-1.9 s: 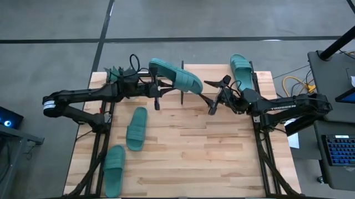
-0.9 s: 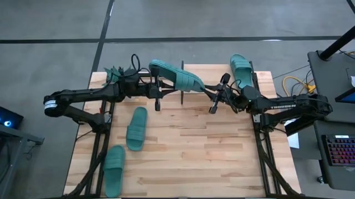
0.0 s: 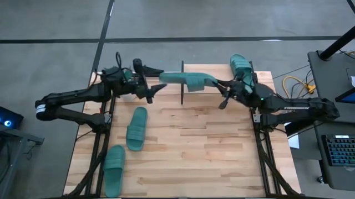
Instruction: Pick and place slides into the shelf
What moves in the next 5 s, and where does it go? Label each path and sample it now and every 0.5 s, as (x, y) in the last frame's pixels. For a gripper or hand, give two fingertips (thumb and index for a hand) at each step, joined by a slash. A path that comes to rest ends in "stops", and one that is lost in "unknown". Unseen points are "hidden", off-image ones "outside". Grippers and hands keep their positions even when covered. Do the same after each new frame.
teal slide sandal: (189, 80) (204, 69) (208, 68) (209, 67) (212, 62) (210, 60) (207, 62) (204, 64) (203, 63) (199, 62) (195, 61)
robot's left gripper: (163, 72)/(166, 83) (168, 64)/(169, 70) (174, 62)/(175, 60) (176, 60)/(176, 58) (175, 63)/(176, 58) (179, 62)/(181, 57) (184, 61)/(185, 56) (184, 60)/(185, 57) (182, 54)/(183, 54) (176, 48)/(176, 48) (174, 50)/(175, 51)
robot's right gripper: (213, 81)/(213, 81) (229, 74)/(229, 74) (231, 73)/(232, 72) (236, 71)/(237, 70) (238, 69)/(238, 68) (236, 68)/(236, 67) (233, 68)/(234, 68) (230, 70)/(231, 69) (228, 72)/(228, 71) (228, 73)/(233, 66) (218, 87)/(222, 80)

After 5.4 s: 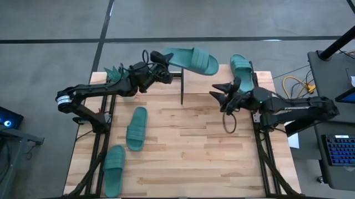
teal slide sandal: (191, 60) (191, 63) (191, 66) (192, 68) (194, 72) (194, 71) (196, 69) (194, 75) (193, 91) (193, 95) (191, 93)
robot's left gripper: (172, 54)/(172, 55) (171, 56)/(171, 57) (173, 59)/(173, 60) (174, 62)/(174, 64) (175, 64)/(175, 66) (175, 64)/(175, 65) (175, 61)/(175, 66) (160, 59)/(163, 70) (150, 71)/(153, 83) (152, 81)/(153, 93) (161, 85)/(160, 97)
robot's right gripper: (209, 92)/(211, 86) (208, 88)/(210, 83) (209, 86)/(211, 82) (210, 84)/(212, 80) (210, 84)/(212, 80) (211, 83)/(211, 82) (211, 83)/(211, 82) (214, 86)/(215, 85) (213, 97)/(214, 96) (215, 98)/(215, 97) (212, 99)/(212, 98)

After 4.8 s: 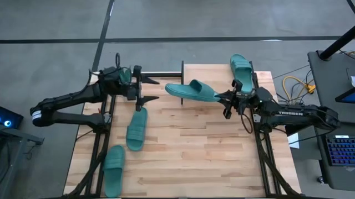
teal slide sandal: (194, 92) (188, 95) (187, 96) (186, 96) (186, 95) (180, 85) (175, 74) (175, 67) (180, 65) (185, 65) (185, 65)
robot's left gripper: (159, 84)/(159, 97) (162, 87)/(161, 99) (167, 91)/(165, 103) (169, 92)/(167, 102) (173, 95)/(172, 97) (167, 87)/(167, 89) (161, 80)/(162, 82) (164, 76)/(164, 78) (171, 76)/(171, 77) (176, 77)/(176, 78) (176, 75)/(176, 76)
robot's right gripper: (214, 98)/(214, 97) (209, 101)/(209, 99) (206, 101)/(206, 100) (207, 101)/(207, 99) (207, 100)/(207, 99) (207, 97)/(209, 91) (207, 97)/(209, 91) (211, 93)/(212, 88) (215, 86)/(218, 80) (212, 83)/(216, 75) (197, 76)/(200, 68)

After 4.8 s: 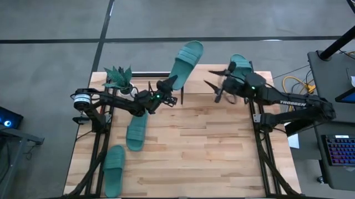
teal slide sandal: (186, 65) (184, 65) (182, 65) (181, 66) (181, 67) (183, 69) (186, 72) (189, 81) (192, 97) stops
robot's left gripper: (177, 76)/(177, 76) (175, 75)/(175, 76) (173, 75)/(173, 76) (175, 77)/(174, 77) (175, 77)/(175, 77) (175, 76)/(176, 79) (170, 82)/(172, 88) (167, 84)/(169, 93) (171, 82)/(174, 90) (177, 85)/(178, 93) (178, 87)/(179, 90)
robot's right gripper: (204, 80)/(207, 72) (188, 74)/(190, 66) (184, 67)/(185, 60) (186, 62)/(188, 55) (187, 59)/(187, 59) (188, 59)/(188, 59) (191, 59)/(191, 59) (190, 72)/(190, 72) (192, 86)/(192, 86) stops

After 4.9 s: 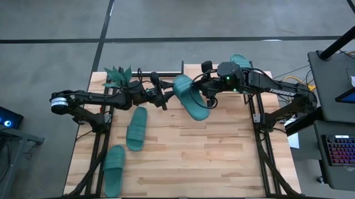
teal slide sandal: (190, 97) (190, 92) (190, 92) (189, 92) (191, 97) (194, 97) (196, 97) (196, 95) (199, 89) (201, 81) (204, 71)
robot's left gripper: (178, 86)/(179, 91) (178, 87)/(178, 88) (176, 83)/(177, 84) (177, 84)/(177, 85) (178, 87)/(178, 88) (180, 87)/(180, 88) (183, 87)/(183, 88) (183, 87)/(183, 88) (182, 83)/(183, 89) (173, 82)/(176, 92) (156, 84)/(160, 96)
robot's right gripper: (190, 84)/(190, 84) (191, 83)/(191, 82) (197, 85)/(197, 77) (191, 89)/(190, 82) (198, 84)/(198, 78) (199, 89)/(197, 83) (196, 91)/(193, 84) (196, 89)/(194, 83) (195, 82)/(195, 82) (202, 68)/(202, 68) (205, 59)/(205, 59)

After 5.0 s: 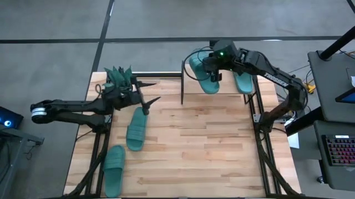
teal slide sandal: (204, 71) (216, 71) (219, 71) (220, 71) (222, 71) stops
human hand: outside outside (260, 197)/(262, 191) (260, 197)/(263, 190) (260, 196)/(264, 190) (261, 196)/(264, 190) outside outside (252, 198)/(255, 193) (255, 198)/(258, 193) (258, 198)/(260, 194)
robot's right gripper: (205, 59)/(205, 59) (218, 61)/(218, 61) (222, 61)/(222, 61) (222, 62)/(222, 62) (223, 62)/(223, 61) (223, 64)/(224, 60) (229, 67)/(231, 61) (219, 70)/(219, 66) (217, 70)/(217, 65) (217, 65)/(217, 64) (222, 62)/(222, 62)

